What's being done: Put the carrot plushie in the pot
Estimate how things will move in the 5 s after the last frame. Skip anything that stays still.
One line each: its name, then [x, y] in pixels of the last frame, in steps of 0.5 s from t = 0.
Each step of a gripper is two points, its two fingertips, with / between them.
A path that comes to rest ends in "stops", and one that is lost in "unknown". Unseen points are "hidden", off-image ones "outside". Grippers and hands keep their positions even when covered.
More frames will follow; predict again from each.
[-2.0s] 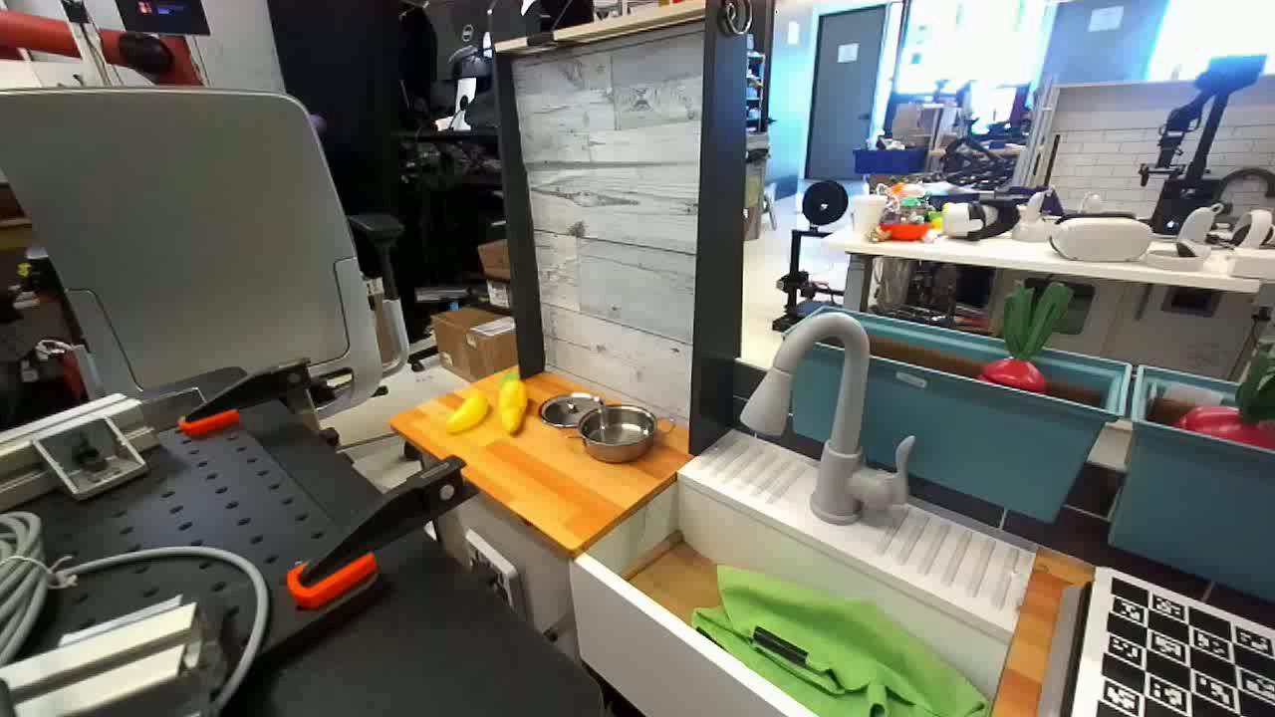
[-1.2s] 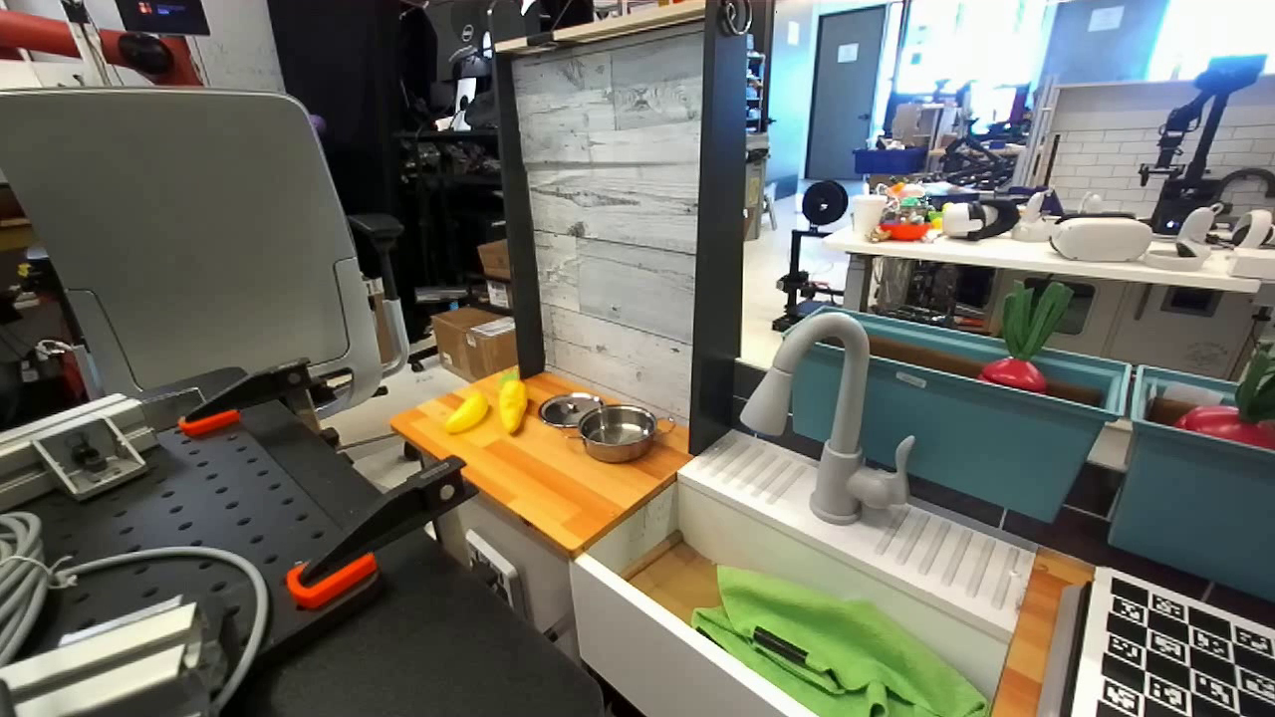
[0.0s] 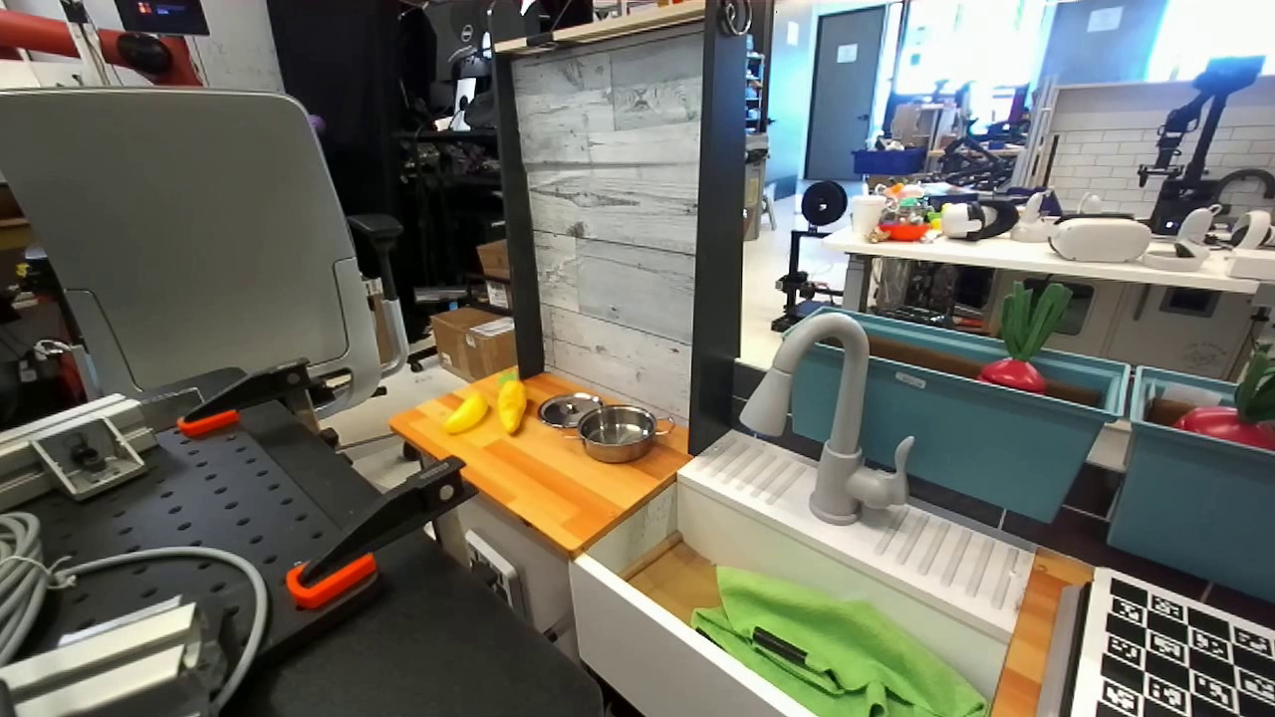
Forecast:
gripper: outside [551, 126]/[462, 137] [536, 243]/[457, 245] [542, 282]/[466, 284] [542, 281]/[466, 283] [530, 302]/[457, 307] [517, 347]/[446, 352] [538, 376]/[471, 380] [540, 388]/[480, 391] [546, 400]/[498, 402] [537, 404]/[522, 404]

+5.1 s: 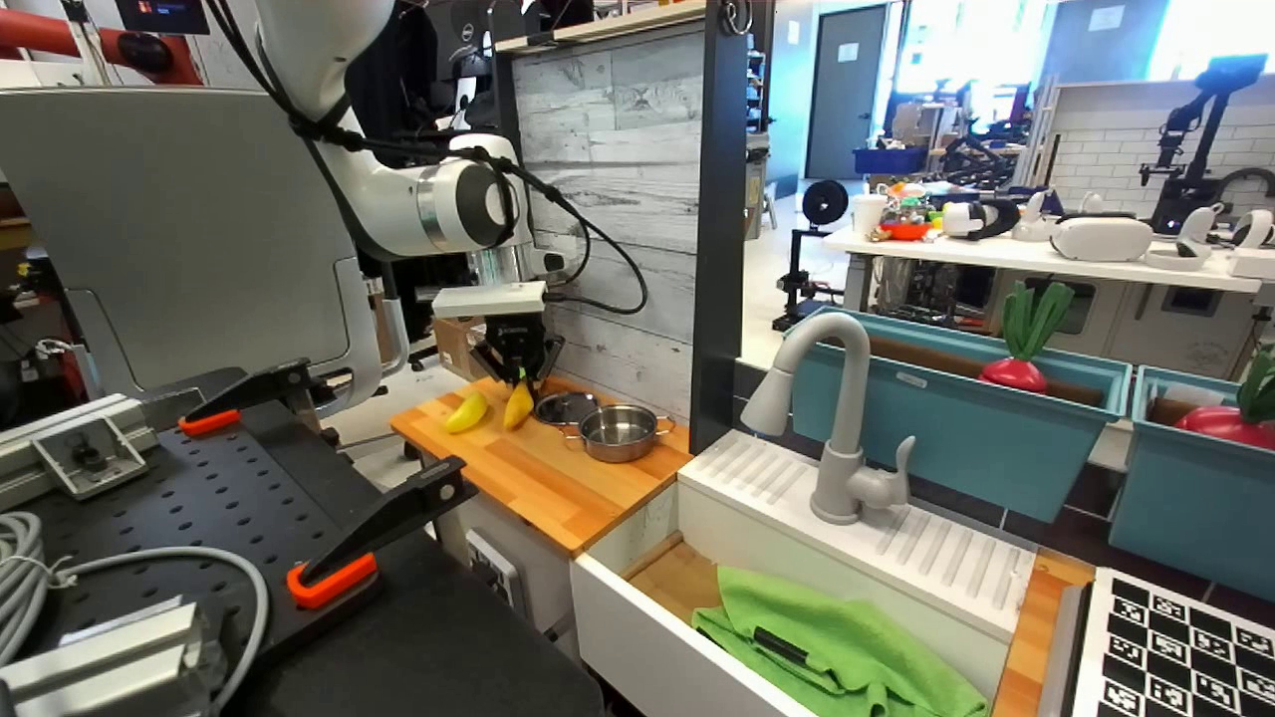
orange carrot plushie with green top: [518, 400] [516, 400] [531, 400] [547, 400] [563, 401] [579, 402] [596, 402] [599, 410] stops
gripper: [535, 403]/[524, 404] [531, 402]/[524, 402] [536, 407]/[529, 408] [561, 403]/[553, 404] [590, 403]/[582, 404] [605, 401]/[596, 402] [617, 400]/[609, 401] [616, 419]/[609, 419] [623, 430]/[606, 431] [638, 426]/[587, 430] [641, 419]/[580, 423]

